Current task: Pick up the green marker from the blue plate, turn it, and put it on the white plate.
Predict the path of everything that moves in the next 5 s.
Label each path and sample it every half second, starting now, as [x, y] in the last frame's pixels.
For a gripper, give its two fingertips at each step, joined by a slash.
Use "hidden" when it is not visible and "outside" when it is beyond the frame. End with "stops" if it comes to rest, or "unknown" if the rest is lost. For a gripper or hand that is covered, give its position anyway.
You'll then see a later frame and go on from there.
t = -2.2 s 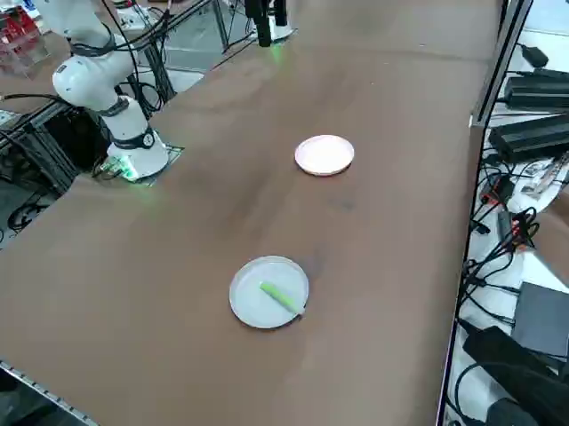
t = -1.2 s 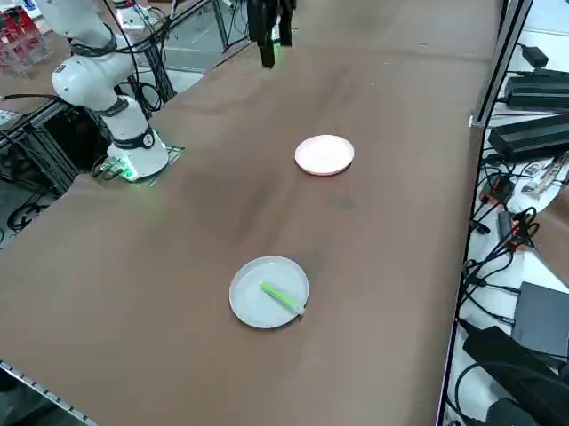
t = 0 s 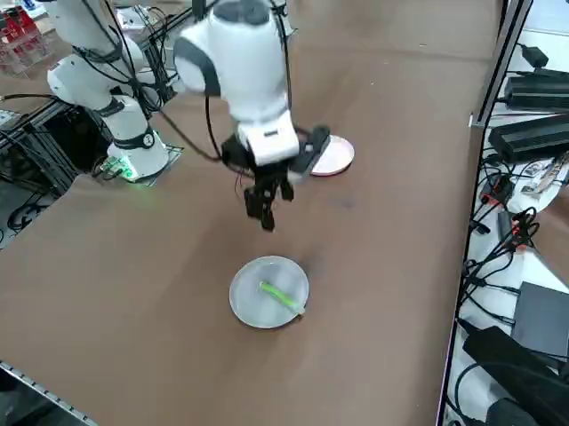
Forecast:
green marker: [282, 298] [282, 298] [282, 298] [282, 298] [282, 298] [284, 295] [290, 280] [297, 266] [309, 233] [327, 180] [339, 141]
gripper: [268, 230]/[288, 200] [266, 282]/[285, 251] [273, 299]/[290, 270] [273, 304]/[289, 278] [274, 310]/[289, 286] [277, 309]/[287, 292] [282, 306]/[286, 299] [288, 295]/[292, 290] [304, 224]/[308, 219] [323, 163]/[328, 159] [333, 138]/[338, 136]

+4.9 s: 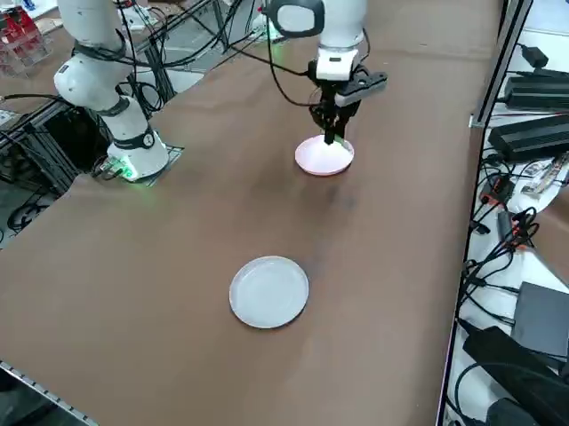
green marker: [340, 140] [336, 142] [333, 143] [330, 146] [329, 151] [328, 154] stops
gripper: [332, 142]/[337, 140] [332, 135]/[338, 135] [331, 145]/[336, 145] [328, 150]/[333, 151] [325, 154]/[330, 155] [322, 156]/[329, 159] [317, 153]/[334, 159] [313, 136]/[341, 142] [319, 110]/[351, 109] [308, 94]/[340, 84] [289, 84]/[315, 67]

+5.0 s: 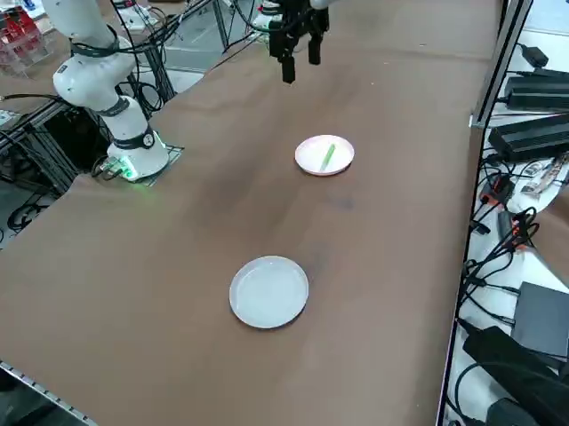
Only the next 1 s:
gripper: [289, 84]/[315, 67] [280, 67]/[306, 50] [259, 62]/[282, 44]

